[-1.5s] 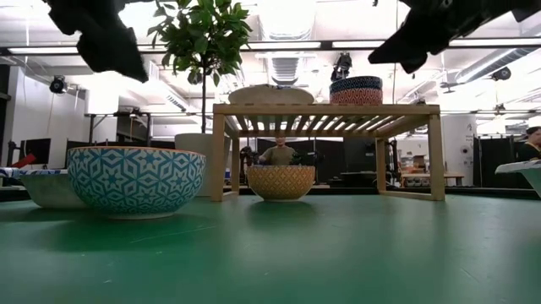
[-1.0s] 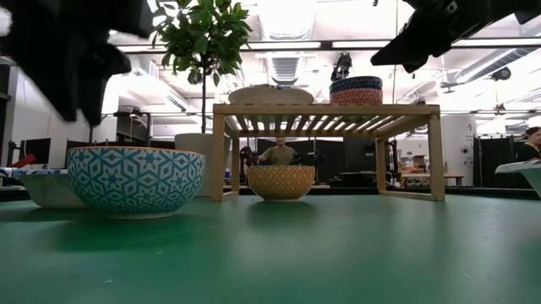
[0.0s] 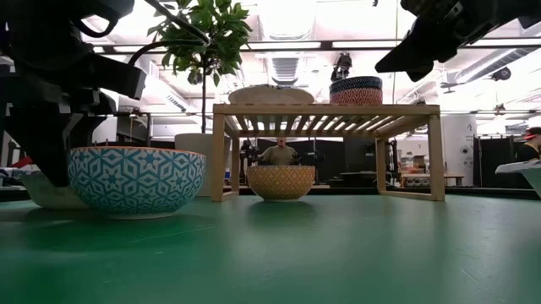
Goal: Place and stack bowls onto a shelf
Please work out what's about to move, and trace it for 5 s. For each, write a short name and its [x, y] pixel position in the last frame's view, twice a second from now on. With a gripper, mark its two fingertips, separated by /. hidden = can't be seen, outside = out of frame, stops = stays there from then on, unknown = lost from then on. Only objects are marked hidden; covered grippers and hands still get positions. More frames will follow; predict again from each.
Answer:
white bowl with blue rim: [64, 189] [105, 145] [146, 100] [193, 58] [260, 30] [265, 49] [269, 60] [271, 67] [272, 71] [273, 74] [274, 76]
robot's left gripper: [79, 178]/[66, 184] [73, 181]/[73, 181] [91, 127]/[91, 127] [185, 7]/[185, 7] [244, 15]/[244, 15] [254, 35]/[254, 35] [255, 40]/[256, 40] [262, 54]/[262, 55] [261, 53]/[262, 56] [254, 26]/[257, 27] [278, 26]/[280, 24]
robot's right gripper: [377, 63]/[377, 63] [382, 48]/[382, 48] [379, 43]/[379, 43] [381, 43]/[381, 43] stops

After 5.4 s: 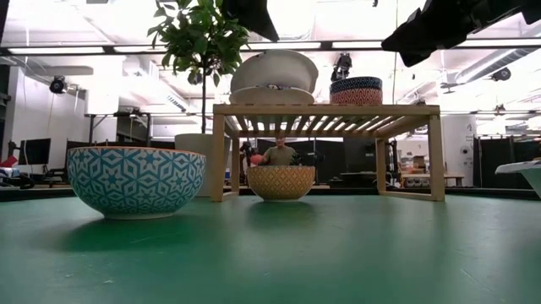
white bowl with blue rim: [274, 76] [274, 79] [274, 81] [274, 81] [274, 84] [273, 90] [271, 95] stops
robot's left gripper: [274, 40]/[274, 40] [269, 56]/[269, 56] [263, 61]/[263, 61] [279, 44]/[279, 44] [272, 63]/[272, 63] [252, 75]/[252, 75] [271, 56]/[271, 56] [261, 28]/[261, 28] [227, 9]/[227, 9] [210, 10]/[210, 10] [204, 21]/[204, 21]
robot's right gripper: [384, 40]/[384, 40] [384, 40]/[384, 40] [384, 40]/[384, 40] [384, 40]/[384, 40] [384, 40]/[384, 40] [384, 40]/[384, 40] [384, 40]/[384, 40] [376, 37]/[376, 37] [350, 45]/[350, 45] [317, 65]/[317, 65] [296, 99]/[296, 99]

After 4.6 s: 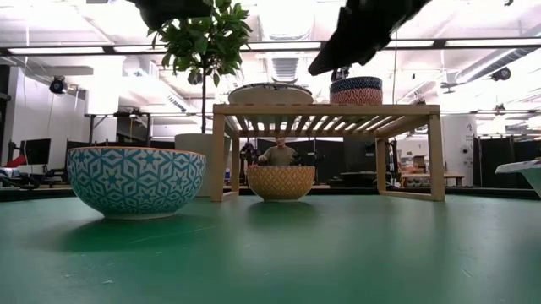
yellow patterned bowl: [281, 183] [281, 183] [281, 183] [281, 183] [281, 183] [281, 183] [282, 179] [286, 171] [295, 115] [323, 31] [355, 29]
robot's left gripper: [209, 12]/[209, 12] [202, 20]/[202, 20] [195, 28]/[195, 28] [195, 30]/[195, 30] [194, 35]/[194, 35] [194, 37]/[194, 37] [194, 37]/[194, 37] [194, 37]/[194, 37] [195, 34]/[195, 34] stops
robot's right gripper: [311, 70]/[311, 70] [294, 110]/[294, 110] [287, 155]/[287, 152] [286, 165]/[288, 157] [282, 160]/[284, 152] [283, 167]/[285, 159] [282, 184]/[283, 176] [285, 180]/[285, 180] [299, 125]/[299, 125] outside [346, 20]/[346, 20]

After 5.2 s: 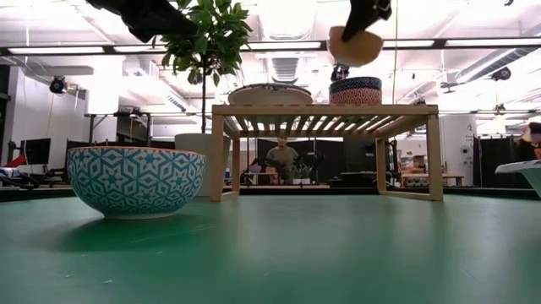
yellow patterned bowl: [355, 46] [361, 63] [357, 74] [357, 78] stops
robot's right gripper: [344, 39]/[345, 39] [350, 55]/[350, 55] [346, 68]/[346, 68] [349, 70]/[349, 70] [345, 75]/[347, 75] [349, 60]/[352, 60] [325, 40]/[326, 40] [324, 63]/[324, 63] [326, 67]/[326, 67] [331, 66]/[331, 66] [330, 72]/[330, 72]

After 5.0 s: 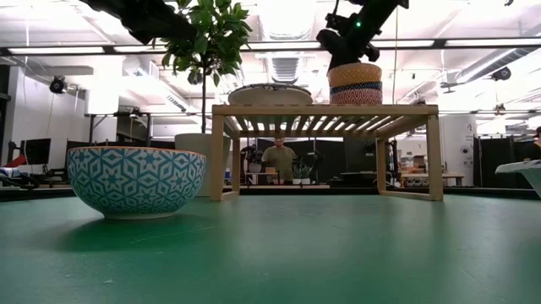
white scalloped bowl: [5, 175] [5, 175] [5, 175] [5, 175] [5, 175] [5, 175] [7, 179] [9, 158] [62, 46] [227, 2] [259, 43]
robot's left gripper: [196, 34]/[196, 34] [195, 36]/[195, 36] [176, 25]/[176, 25] [71, 30]/[71, 30] outside outside outside outside outside outside [261, 25]/[261, 25]
robot's right gripper: [330, 72]/[330, 72] [333, 27]/[333, 27] outside [373, 3]/[373, 3] [377, 17]/[377, 17] stops

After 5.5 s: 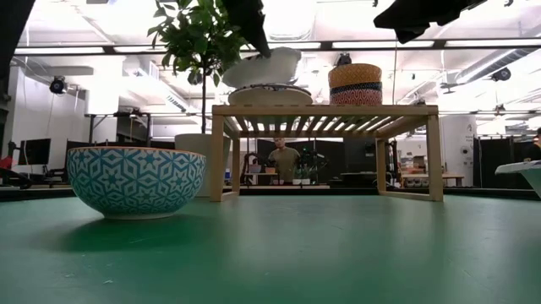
white scalloped bowl: [262, 69] [275, 74] [271, 78] [270, 87] stops
robot's left gripper: [267, 56]/[267, 56] [272, 60]/[273, 60] [268, 47]/[270, 48] [273, 44]/[274, 42] [258, 63]/[258, 61] [162, 100]/[161, 100] [144, 139]/[137, 142] [149, 167]/[142, 173] [196, 141]/[192, 146] [222, 34]/[220, 34] [184, 33]/[181, 28]
robot's right gripper: [377, 18]/[377, 18] [377, 18]/[377, 18] [377, 19]/[377, 19] [377, 19]/[377, 19] [376, 20]/[376, 21] [365, 51]/[365, 51] [349, 52]/[349, 52] [350, 51]/[350, 51] [332, 26]/[332, 26] [288, 38]/[288, 38] [246, 77]/[246, 77]

